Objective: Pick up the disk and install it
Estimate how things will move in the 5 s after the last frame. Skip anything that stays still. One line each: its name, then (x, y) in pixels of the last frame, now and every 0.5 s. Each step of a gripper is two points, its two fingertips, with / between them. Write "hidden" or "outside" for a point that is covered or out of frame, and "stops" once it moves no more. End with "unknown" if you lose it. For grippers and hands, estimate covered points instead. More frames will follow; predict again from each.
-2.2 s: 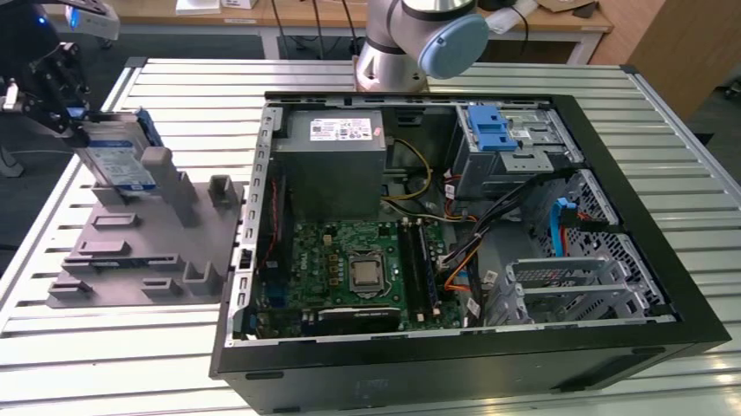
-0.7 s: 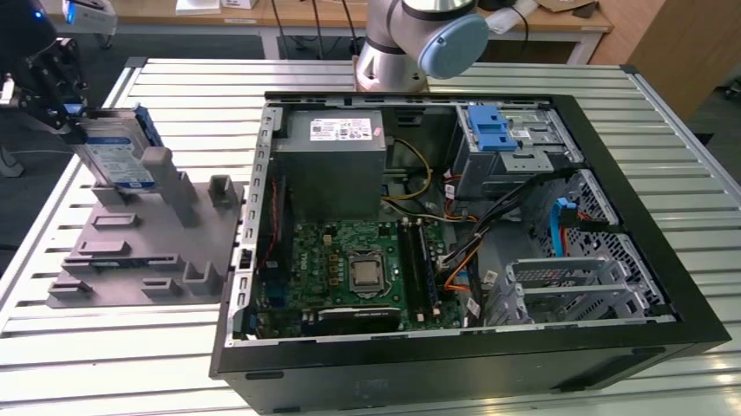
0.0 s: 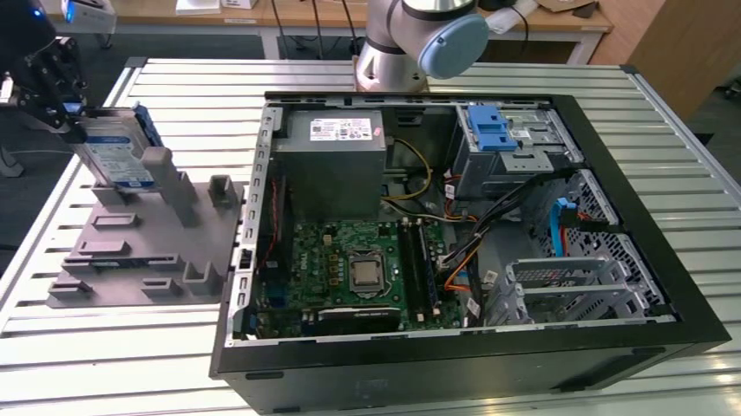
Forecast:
gripper: (88, 131)/(79, 145) (87, 130)/(79, 144) (86, 129)/(78, 143) (85, 127)/(77, 141) (84, 126)/(76, 140) (84, 125)/(75, 139) (83, 123)/(74, 137) (81, 121)/(72, 135) stops

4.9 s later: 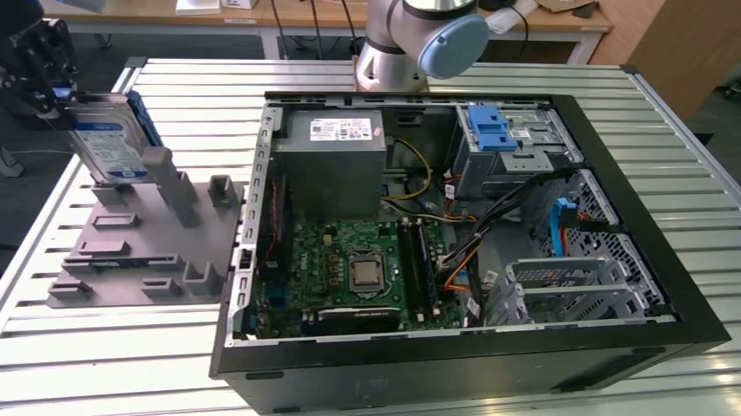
hard disk in blue caddy: (116, 139) (115, 137) (114, 136) (113, 135) (113, 133) (112, 132) (111, 130) (110, 129) (109, 127) stops
gripper: (79, 118)/(70, 132) (78, 117)/(69, 131) (77, 116)/(68, 130) (77, 114)/(67, 128) (76, 113)/(66, 127) (74, 111)/(65, 125) (73, 109)/(64, 123) (72, 108)/(62, 122) (71, 106)/(61, 120) stops

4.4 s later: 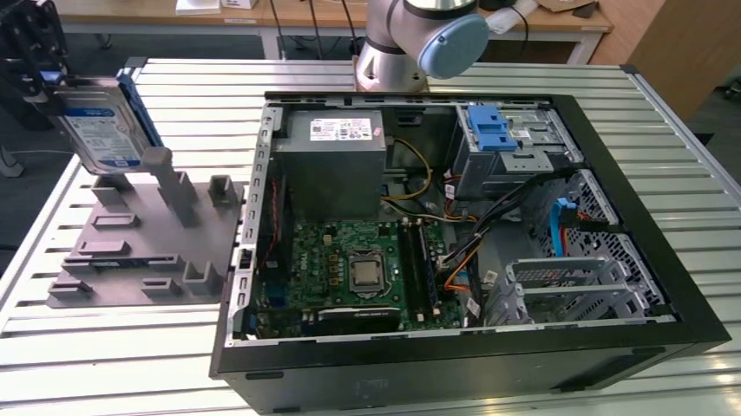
hard disk in blue caddy: (108, 126) (107, 124) (105, 122) (104, 120) (103, 118) (102, 116) (100, 113) (98, 111) (97, 108) (95, 106) (93, 104)
gripper: (70, 104)/(60, 118) (68, 102)/(58, 116) (66, 99)/(56, 113) (65, 97)/(55, 111) (63, 95)/(53, 109) (62, 92)/(51, 106) (60, 90)/(49, 104) (58, 87)/(47, 101) (56, 84)/(45, 98) (54, 82)/(44, 95) (53, 79)/(42, 93)

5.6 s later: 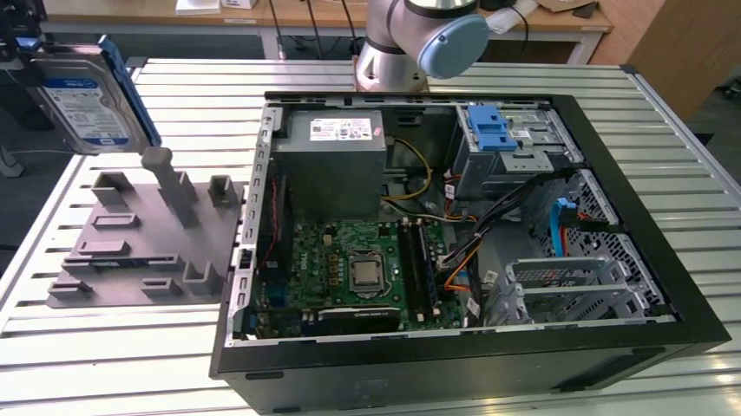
hard disk in blue caddy: (91, 101) (89, 97) (87, 94) (85, 90) (82, 86) (80, 83) (77, 79) (75, 75) (71, 70) (68, 65) (65, 60)
gripper: (50, 75)/(39, 89) (48, 72)/(37, 86) (46, 69)/(35, 83) (44, 66)/(32, 79) (41, 62)/(29, 75) (38, 57)/(26, 71) (35, 53)/(23, 67) (32, 48)/(19, 62) (28, 43)/(15, 57) (25, 37)/(11, 51) (21, 32)/(8, 46)

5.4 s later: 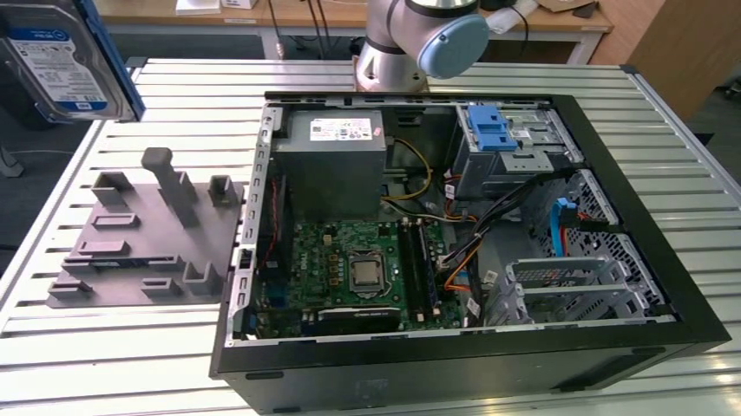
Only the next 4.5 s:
hard disk in blue caddy: (63, 57) (60, 51) (57, 46) (54, 41) (52, 36) (50, 33) (49, 30) stops
gripper: (18, 28)/(4, 41) (15, 22)/(0, 36) (11, 17)/outside (7, 11)/outside (3, 5)/outside outside outside outside outside outside

